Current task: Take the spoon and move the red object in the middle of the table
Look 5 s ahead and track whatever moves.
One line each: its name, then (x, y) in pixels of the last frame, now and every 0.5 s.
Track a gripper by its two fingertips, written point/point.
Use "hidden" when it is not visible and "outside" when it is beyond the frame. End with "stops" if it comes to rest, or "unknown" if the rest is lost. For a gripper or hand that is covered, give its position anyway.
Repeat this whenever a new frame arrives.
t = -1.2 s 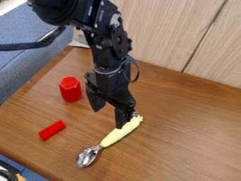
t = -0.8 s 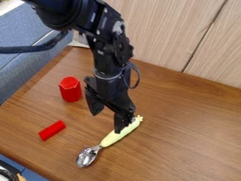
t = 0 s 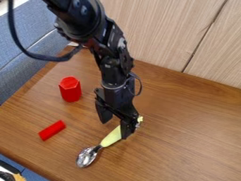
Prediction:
spoon with yellow-green handle: (110, 141) (110, 142) (110, 139) (108, 132) (102, 109) (87, 69) (69, 56) (57, 61) (53, 67) (65, 75) (82, 79)
red hexagonal block: (70, 89) (70, 89) (70, 89) (70, 89) (70, 89) (70, 89) (70, 89) (70, 89) (71, 89) (73, 89) (87, 90)
black robot gripper: (105, 122)/(125, 138) (113, 127)/(127, 138) (117, 127)/(127, 135) (115, 119)/(126, 127) (108, 96)/(119, 104) (91, 57)/(103, 62) (70, 46)/(82, 49) (57, 53)/(68, 55) (53, 59)/(64, 62) (65, 66)/(76, 68) (82, 70)/(93, 73)

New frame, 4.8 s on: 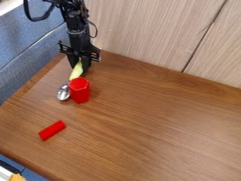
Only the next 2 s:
spoon with yellow-green handle: (75, 77) (91, 82) (102, 86) (116, 91) (122, 93)
red hexagonal block: (79, 90) (97, 91) (108, 95) (121, 100) (127, 103)
black robot gripper: (74, 68)/(85, 71) (91, 73)/(102, 77) (103, 77)/(114, 81) (118, 82)/(129, 87) (125, 84)/(135, 89)

